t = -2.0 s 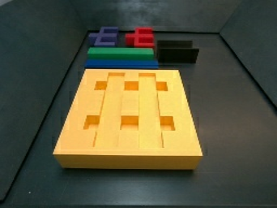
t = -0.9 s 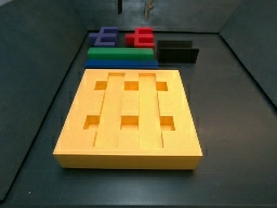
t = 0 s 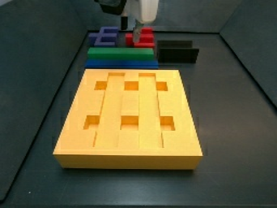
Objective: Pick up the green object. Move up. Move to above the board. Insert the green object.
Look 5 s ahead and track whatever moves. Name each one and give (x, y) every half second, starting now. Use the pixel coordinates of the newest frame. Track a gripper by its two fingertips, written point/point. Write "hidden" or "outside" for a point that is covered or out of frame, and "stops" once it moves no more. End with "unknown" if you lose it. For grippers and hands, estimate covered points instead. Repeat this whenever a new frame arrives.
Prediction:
green bar: (121, 54) (121, 54) (121, 54) (121, 54) (121, 54) (121, 53) (123, 53) (123, 47) (122, 39) (122, 35) hidden
robot gripper: (124, 30)/(136, 42) (126, 34)/(132, 48) (127, 39)/(127, 53) (121, 42)/(121, 56) (121, 46)/(120, 58) (121, 50)/(121, 59) (123, 51)/(123, 59) (123, 45)/(123, 52) (123, 37)/(123, 44) (122, 33)/(122, 40) outside

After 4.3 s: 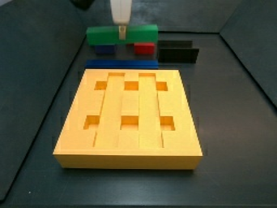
green bar: (122, 35) hidden hidden hidden hidden hidden hidden hidden (121, 2) (127, 18) (130, 40)
robot gripper: (122, 33)/(122, 40) outside outside outside outside outside outside outside outside (117, 16)/(148, 18) (117, 33)/(147, 34)

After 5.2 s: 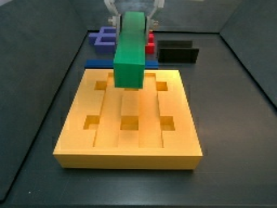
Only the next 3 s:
green bar: (130, 48) (129, 57) (129, 65) (128, 74) (126, 83) (124, 86) (114, 98)
robot gripper: (118, 43)/(146, 45) (117, 52)/(145, 53) (117, 60)/(143, 62) (116, 69)/(142, 71) (115, 78)/(139, 81) (113, 83)/(137, 85) (104, 92)/(128, 94)

